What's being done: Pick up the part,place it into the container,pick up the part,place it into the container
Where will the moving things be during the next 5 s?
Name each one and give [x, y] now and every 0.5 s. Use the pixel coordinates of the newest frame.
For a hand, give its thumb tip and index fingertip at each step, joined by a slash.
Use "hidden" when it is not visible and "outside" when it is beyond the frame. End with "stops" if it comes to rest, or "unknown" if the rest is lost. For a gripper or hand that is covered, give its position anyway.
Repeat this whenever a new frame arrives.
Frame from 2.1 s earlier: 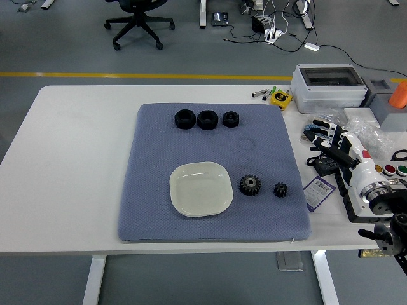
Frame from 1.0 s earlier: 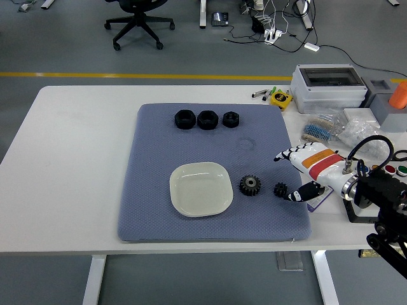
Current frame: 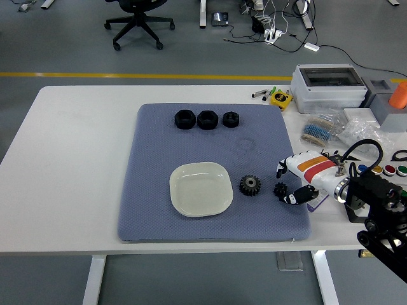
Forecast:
small black gear: [280, 190] [280, 190] [280, 189] [280, 187] [277, 184] [251, 174] [212, 183] [192, 198] [183, 201] stops
five-fingered robot hand: [280, 199]/[278, 177] [279, 198]/[279, 182] [278, 197]/[280, 184] [277, 194]/[281, 181] [275, 191]/[279, 177] [248, 182]/[253, 168] [209, 189]/[212, 171] [209, 197]/[208, 171] [237, 191]/[233, 157] [246, 196]/[244, 163] [247, 200]/[247, 173]

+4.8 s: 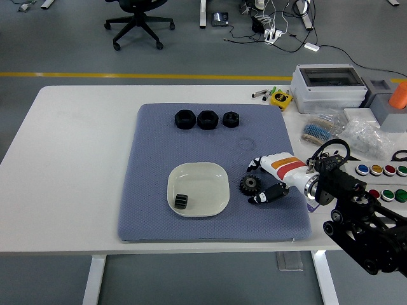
large black gear: [250, 186] [250, 186] [252, 186] [248, 180] [226, 172] [220, 172] [209, 181] [207, 186] stops
five-fingered robot hand: [249, 201]/[247, 171] [245, 197]/[247, 176] [246, 198]/[249, 177] [242, 192]/[246, 170] [221, 186]/[222, 161] [216, 186]/[215, 161] [207, 195]/[203, 170] [200, 199]/[188, 163] [193, 176]/[183, 130] [200, 133]/[203, 90] [251, 116]/[247, 78]

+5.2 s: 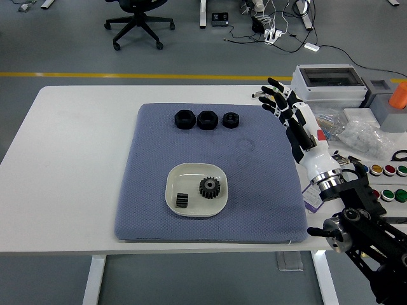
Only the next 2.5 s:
five-fingered robot hand: [280, 116]/[268, 79] [289, 119]/[280, 99] [298, 138]/[289, 108] [297, 135]/[290, 110] [286, 131]/[286, 118] [283, 131]/[287, 118]

